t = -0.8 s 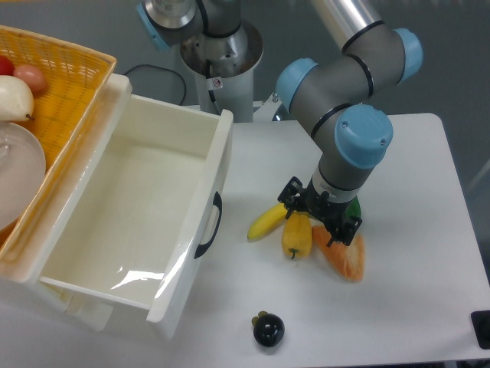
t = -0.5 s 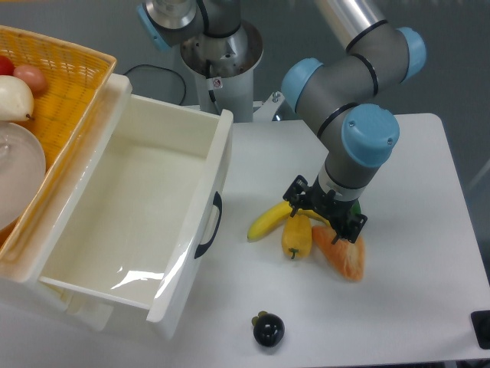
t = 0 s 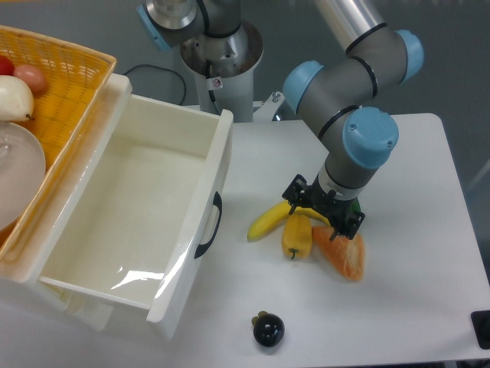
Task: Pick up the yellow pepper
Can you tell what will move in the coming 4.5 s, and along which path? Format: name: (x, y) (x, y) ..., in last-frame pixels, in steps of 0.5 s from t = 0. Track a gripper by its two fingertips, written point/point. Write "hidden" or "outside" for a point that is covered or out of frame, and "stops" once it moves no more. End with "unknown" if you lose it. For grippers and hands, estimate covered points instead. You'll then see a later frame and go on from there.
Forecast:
yellow pepper: (297, 235) (297, 235) (297, 235) (297, 235) (297, 235) (299, 238) (305, 241) (304, 237) (297, 226) (291, 215)
gripper: (331, 236)/(293, 212) (324, 233)/(284, 220) (320, 240)/(280, 228) (313, 245)/(275, 233) (318, 246)/(280, 235) (313, 246)/(284, 237) (307, 247)/(300, 245) (307, 242)/(299, 238) (302, 226)/(295, 220) (292, 217)/(286, 209)

